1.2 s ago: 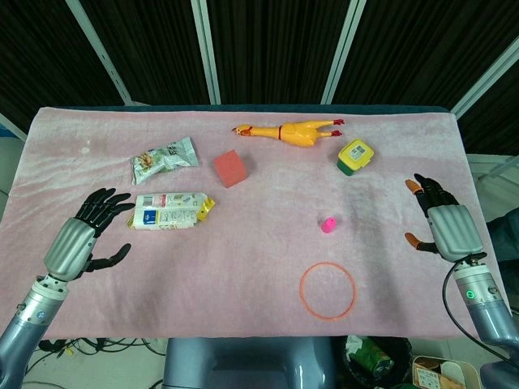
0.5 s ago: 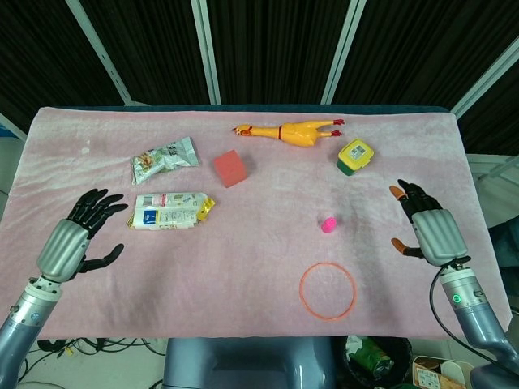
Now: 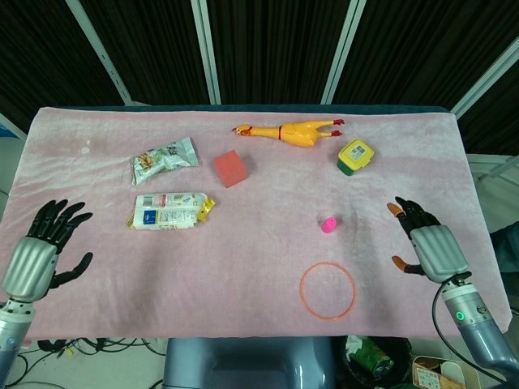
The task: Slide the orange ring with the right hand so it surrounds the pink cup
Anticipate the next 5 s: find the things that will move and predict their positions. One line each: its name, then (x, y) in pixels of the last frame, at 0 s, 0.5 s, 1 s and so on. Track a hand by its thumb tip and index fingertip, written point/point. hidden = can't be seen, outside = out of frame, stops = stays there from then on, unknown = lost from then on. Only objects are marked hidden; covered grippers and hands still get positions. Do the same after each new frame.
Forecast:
orange ring: (328, 291) (328, 291) (328, 291) (328, 291) (328, 291) (328, 291) (327, 290) (323, 291) (318, 292) (314, 292) (316, 284)
left robot hand: (90, 254)/(91, 215) (56, 274)/(52, 234) (55, 277)/(52, 238) (59, 278)/(57, 239) (60, 279)/(57, 239) (58, 278)/(55, 239) (57, 277)/(54, 238) (55, 277)/(53, 238) (54, 277)/(51, 238) stops
right robot hand: (394, 258)/(388, 204) (355, 314)/(342, 269) (338, 325)/(328, 295) (330, 324)/(325, 309) (332, 321)/(330, 310) (331, 321)/(330, 314) (330, 320)/(328, 315) (329, 319)/(328, 316) (328, 319)/(328, 316) (326, 319)/(326, 316) (330, 311)/(330, 308)

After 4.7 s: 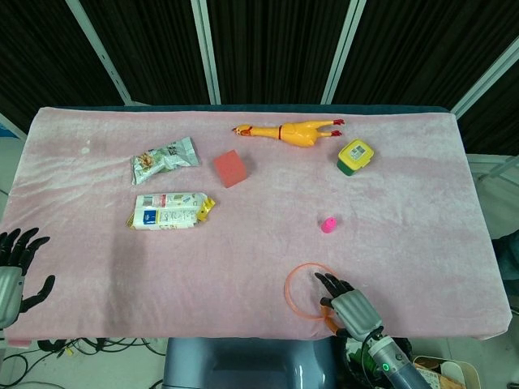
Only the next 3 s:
orange ring: (312, 291) (319, 279) (330, 261) (338, 231) (334, 217) (332, 225) (333, 228)
right robot hand: (326, 318)/(325, 315) (333, 306)/(333, 303) (343, 288)/(343, 284) (350, 257)/(350, 254) (344, 240)/(344, 237) (340, 259)/(335, 232) (342, 265)/(336, 235)

